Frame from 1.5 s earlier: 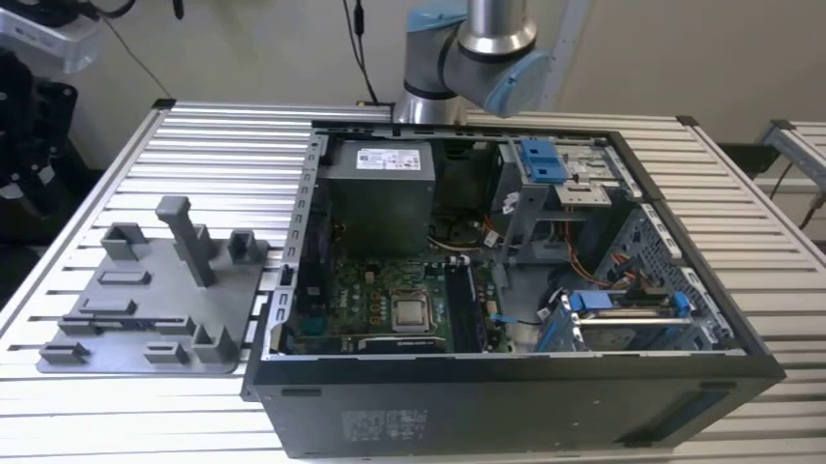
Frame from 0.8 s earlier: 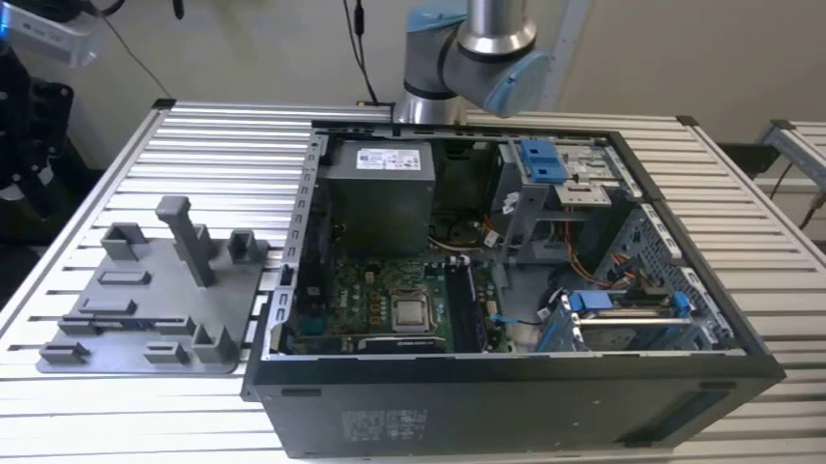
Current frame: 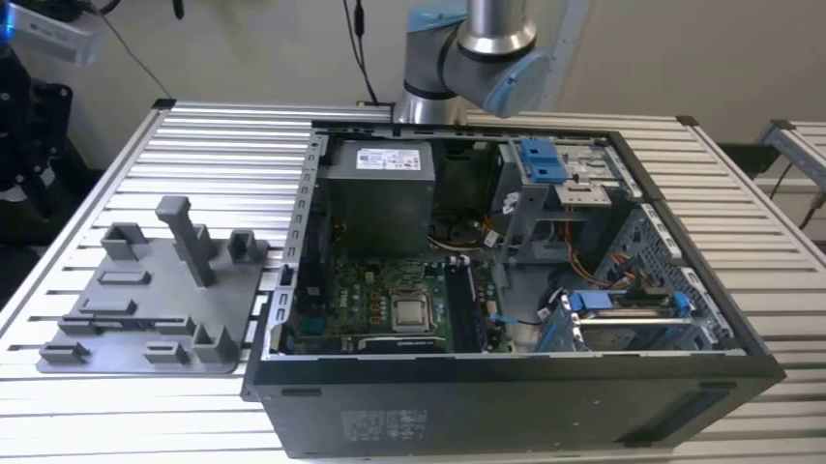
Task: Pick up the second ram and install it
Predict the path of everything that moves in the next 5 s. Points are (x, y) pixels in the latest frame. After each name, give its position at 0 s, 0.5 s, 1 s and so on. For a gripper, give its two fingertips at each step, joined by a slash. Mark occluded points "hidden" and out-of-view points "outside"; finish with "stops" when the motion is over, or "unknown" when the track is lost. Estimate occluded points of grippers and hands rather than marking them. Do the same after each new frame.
gripper: (46, 218)/(45, 218) (52, 210)/(51, 211) (43, 208)/(42, 209) (43, 209)/(42, 209) (50, 203)/(34, 215) (57, 197)/(26, 221) (59, 199)/(29, 224) (63, 201)/(33, 225) (63, 201)/(34, 226) (65, 205)/(37, 229) (68, 209)/(40, 233)

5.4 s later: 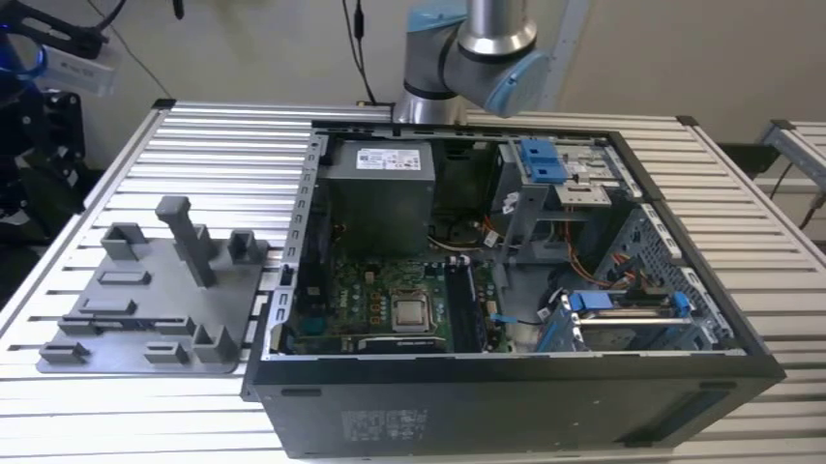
gripper: (71, 212)/(43, 236) (74, 216)/(46, 240) (76, 220)/(49, 244) (79, 223)/(52, 248) (81, 227)/(55, 251) (83, 230)/(58, 254) (85, 232)/(60, 257) (87, 235)/(62, 259) (89, 237)/(64, 261) stops

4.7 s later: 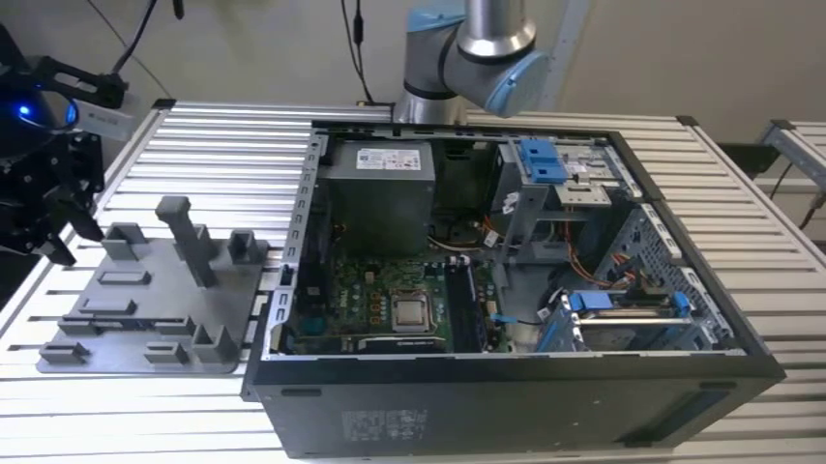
gripper: (91, 240)/(66, 264) (93, 242)/(68, 266) (94, 244)/(70, 268) (96, 246)/(72, 270) (97, 249)/(74, 273) (99, 251)/(76, 275) (101, 254)/(78, 278) (103, 256)/(80, 280) (104, 258)/(82, 283) stops

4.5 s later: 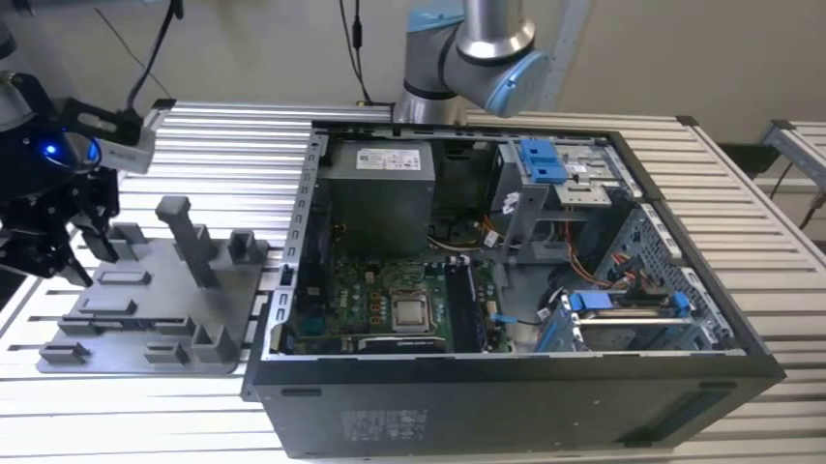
gripper: (106, 261)/(84, 285) (108, 263)/(86, 287) (110, 265)/(88, 289) (111, 268)/(90, 292) (112, 269)/(91, 293) (113, 271)/(92, 295) (115, 273)/(94, 297) (118, 278)/(97, 302) (121, 282)/(101, 306) stops

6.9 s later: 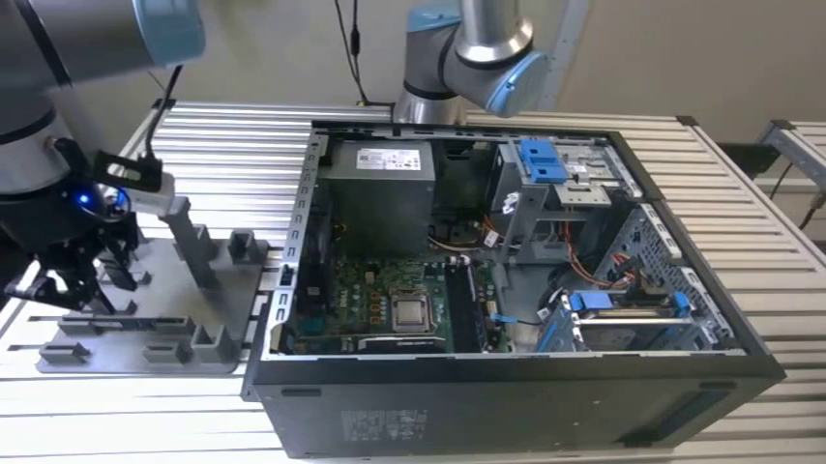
gripper: (126, 290)/(107, 313) (128, 291)/(109, 315) (127, 295)/(109, 318) (127, 298)/(110, 322) (129, 301)/(113, 325) (130, 305)/(115, 329) (129, 308)/(115, 332) (131, 312)/(117, 336) (131, 314)/(118, 338) stops

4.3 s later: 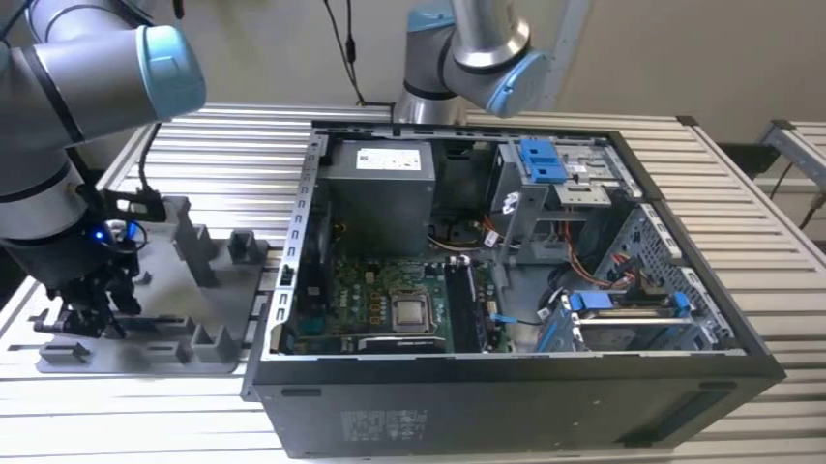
gripper: (132, 314)/(118, 338) (131, 317)/(120, 336) (129, 321)/(122, 333) (127, 324)/(124, 329) (126, 325)/(125, 328) (126, 325)/(125, 328) (126, 325)/(125, 328) (125, 323)/(123, 326) (123, 321)/(121, 324) (121, 318)/(119, 321) (117, 314)/(116, 317)

